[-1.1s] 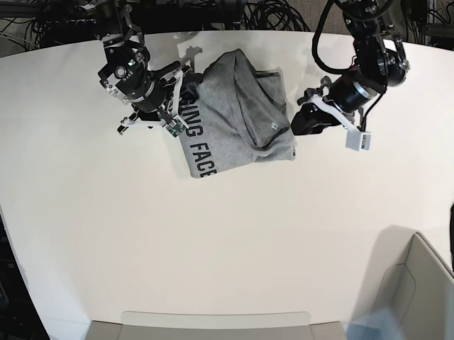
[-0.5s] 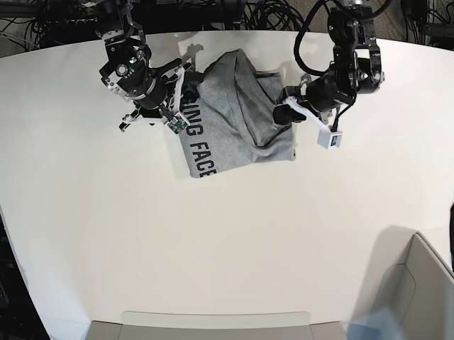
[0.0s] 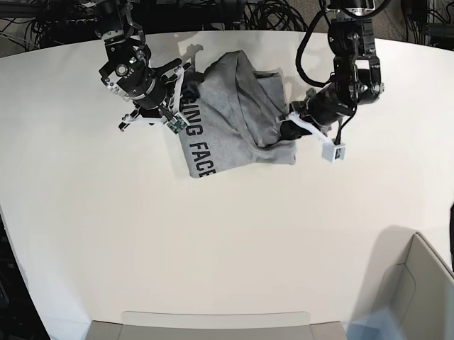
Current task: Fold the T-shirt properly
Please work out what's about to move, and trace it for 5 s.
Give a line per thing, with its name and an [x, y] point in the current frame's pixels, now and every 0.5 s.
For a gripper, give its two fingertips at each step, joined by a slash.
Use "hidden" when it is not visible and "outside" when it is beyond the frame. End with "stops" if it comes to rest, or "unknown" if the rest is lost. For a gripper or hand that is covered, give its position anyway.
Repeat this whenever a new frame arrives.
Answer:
grey T-shirt with black lettering: [237, 118] [248, 129] [251, 129] [252, 129] [252, 129] [252, 129] [252, 129] [252, 129] [252, 129] [263, 126] [274, 123]
robot's left gripper: [282, 132]/[280, 132] [305, 169]/[304, 169] [318, 160]/[309, 161] [305, 103]/[296, 103] [276, 83]/[267, 81] [294, 88]/[285, 87] [297, 90]/[287, 90] [282, 87]/[273, 87] [287, 98]/[287, 98] [319, 102]/[319, 102] [347, 98]/[342, 99]
robot's right gripper: [173, 115]/[168, 118] [173, 110]/[168, 114] [174, 115]/[169, 119] [185, 148]/[179, 152] [183, 143]/[179, 146] [180, 140]/[175, 144] [180, 139]/[175, 143] [181, 140]/[176, 143] [180, 139]/[175, 143] [181, 139]/[176, 143] [198, 153]/[192, 157]

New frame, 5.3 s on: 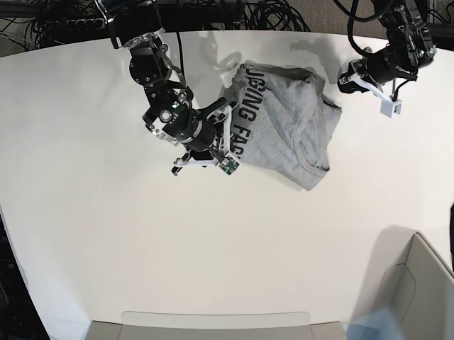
grey T-shirt with black lettering: [281, 122] [295, 119] [296, 120] [292, 137] [289, 149] [292, 158] [329, 176] [353, 184] stops
robot's left gripper: [340, 85]/[339, 85] [318, 78]/[318, 78] [328, 77]/[327, 77] [337, 128]/[337, 128] [322, 207]/[322, 207] [266, 122]/[266, 121] [345, 141]/[345, 141] [352, 169]/[352, 169] [383, 132]/[383, 132] [402, 53]/[401, 53] outside
robot's right gripper: [226, 153]/[221, 158] [251, 155]/[246, 159] [250, 170]/[245, 172] [198, 135]/[193, 137] [166, 126]/[160, 128] [129, 135]/[123, 136] [132, 125]/[126, 125] [133, 122]/[127, 123] [128, 85]/[126, 86] outside outside

